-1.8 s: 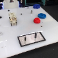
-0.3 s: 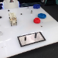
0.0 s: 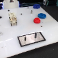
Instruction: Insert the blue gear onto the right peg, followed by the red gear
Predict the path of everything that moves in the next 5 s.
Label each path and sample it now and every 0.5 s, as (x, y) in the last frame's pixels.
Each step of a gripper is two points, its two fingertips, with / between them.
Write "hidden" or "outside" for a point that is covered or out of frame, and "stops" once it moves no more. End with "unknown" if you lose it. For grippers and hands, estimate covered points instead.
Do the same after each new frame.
blue gear: (42, 16) (42, 16) (42, 16) (42, 16) (43, 16) (44, 15) (45, 13) (46, 11) (45, 13) (45, 15) (43, 21)
gripper: (45, 6)/(57, 6) (44, 13)/(56, 13) (39, 19)/(50, 18) (37, 20)/(48, 19) (35, 20)/(47, 19) (38, 19)/(45, 19) (39, 15)/(48, 14) (39, 13)/(48, 12) (38, 13)/(49, 12) (37, 16)/(49, 15) (34, 22)/(48, 21)

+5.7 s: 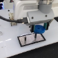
blue gear: (39, 29) (35, 32) (35, 32) (37, 31) (36, 32) (37, 32) (37, 32) (37, 32) (37, 33) (37, 34) (36, 36)
gripper: (29, 32)/(43, 31) (24, 36)/(38, 35) (24, 36)/(38, 35) (26, 34)/(40, 33) (25, 36)/(39, 35) (25, 36)/(39, 35) (26, 36)/(39, 34) (26, 36)/(39, 34) (25, 37)/(39, 35) (25, 39)/(39, 37) (25, 41)/(38, 39)

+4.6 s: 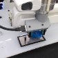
blue gear: (37, 34) (36, 36) (36, 36) stops
red gear: (37, 21) (37, 21) (37, 21) (37, 21) (37, 21) (37, 21) (37, 21) (37, 21) (37, 21) (38, 21) (40, 19)
gripper: (25, 39)/(39, 37) (25, 41)/(38, 39) (25, 41)/(38, 40) (24, 38)/(43, 36) (24, 28)/(43, 26) (26, 21)/(42, 20) (29, 20)/(43, 18) (30, 23)/(43, 22) (29, 25)/(43, 24) (32, 25)/(41, 24) (35, 22)/(41, 22)

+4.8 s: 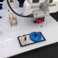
red gear: (39, 20) (42, 16) (42, 15) (39, 18) (40, 23) (40, 27) (41, 32) (41, 32) (41, 30) (39, 32) (38, 32)
gripper: (33, 24)/(40, 24) (36, 19)/(43, 18) (36, 18)/(43, 17) (31, 20)/(40, 19) (32, 25)/(41, 24) (34, 32)/(44, 31) (33, 37)/(42, 36) (32, 37)/(42, 36) (32, 34)/(42, 33) (30, 36)/(40, 35) (29, 37)/(39, 36)

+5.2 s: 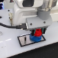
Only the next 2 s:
red gear: (38, 33) (37, 33) (37, 34) (36, 35) (36, 35)
gripper: (29, 36)/(39, 35) (29, 35)/(38, 34) (28, 37)/(38, 36) (27, 40)/(37, 39) (27, 40)/(37, 39)

